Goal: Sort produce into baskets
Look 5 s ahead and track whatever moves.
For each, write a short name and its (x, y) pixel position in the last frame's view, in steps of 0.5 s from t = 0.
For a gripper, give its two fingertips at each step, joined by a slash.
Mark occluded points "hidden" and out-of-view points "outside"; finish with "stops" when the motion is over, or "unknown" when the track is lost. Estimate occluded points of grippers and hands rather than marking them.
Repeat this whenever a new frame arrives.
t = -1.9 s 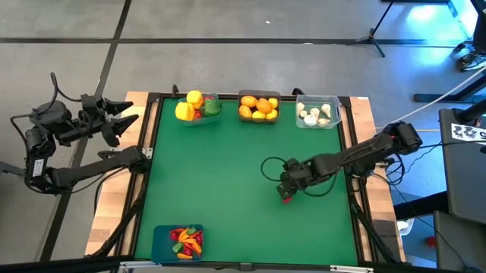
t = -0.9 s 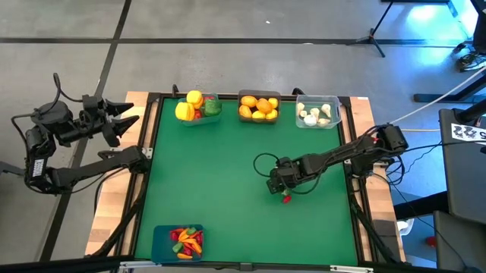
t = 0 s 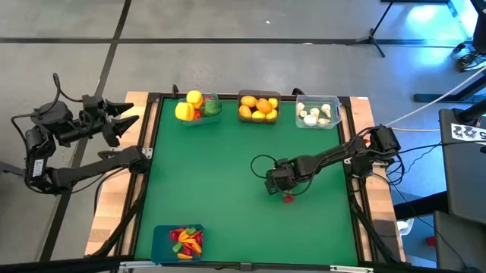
small green chili pepper: (285, 193) (274, 192) (237, 203) (200, 215) (195, 226) (191, 235) stops
robot's right gripper: (282, 187)/(283, 187) (273, 186)/(273, 186) (236, 178)/(236, 178) (197, 209)/(197, 209) (185, 220)/(185, 220) (184, 231)/(184, 230) (187, 227)/(189, 219) (249, 206)/(251, 197) (281, 196)/(285, 186) (286, 193)/(296, 191) (287, 191)/(297, 191)

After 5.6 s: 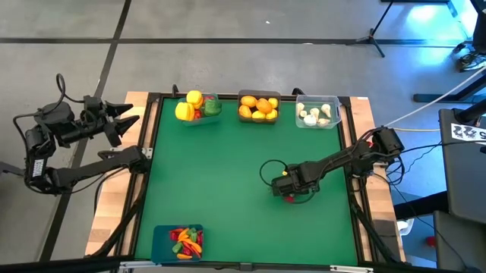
small green chili pepper: hidden hidden (222, 199) (202, 214) (189, 227) (194, 231) (198, 232) stops
robot's right gripper: (288, 194)/(296, 193) (288, 195)/(290, 195) (242, 191)/(243, 190) (196, 214)/(197, 212) (187, 231)/(187, 229) (189, 234)/(190, 226) (184, 223)/(185, 216) (239, 197)/(239, 188) (281, 195)/(284, 186) (291, 213)/(295, 203) (290, 209)/(295, 194)

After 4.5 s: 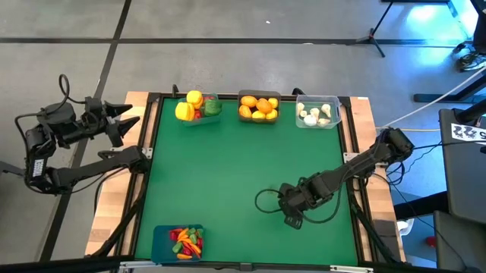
small red chili pepper: hidden hidden hidden hidden (204, 206) (192, 222) (190, 232) (193, 234) (196, 235) stops
robot's left gripper: (133, 107)/(140, 118) (133, 107)/(140, 119) (133, 108)/(140, 119) (133, 108)/(140, 119) (133, 108)/(140, 119) (133, 108)/(140, 120) (133, 109)/(140, 120) (133, 111)/(140, 122) (131, 103)/(138, 113) (124, 102)/(128, 114) (115, 121)/(106, 140)
robot's right gripper: (291, 213)/(295, 203) (290, 209)/(295, 194) (289, 209)/(291, 200) (275, 206)/(276, 204) (216, 203)/(217, 199) (185, 226)/(185, 222) (188, 239)/(188, 235) (189, 241)/(189, 232) (182, 234)/(181, 227) (233, 210)/(215, 209) (268, 168)/(259, 152)

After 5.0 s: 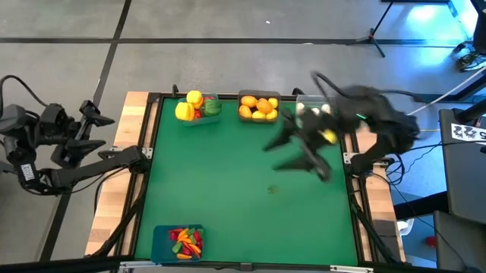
robot's left gripper: (115, 121)/(106, 140) (117, 123)/(109, 144) (119, 124)/(111, 142) (151, 129)/(144, 144) (174, 134)/(169, 146) (184, 142)/(177, 155) (191, 152)/(186, 165) stops
robot's right gripper: (268, 168)/(259, 152) (350, 175)/(335, 154) (361, 177)/(346, 160) (369, 183)/(355, 169) (356, 193)/(344, 179) (337, 191)/(328, 177) (322, 186)/(316, 172) (314, 185)/(309, 172) stops

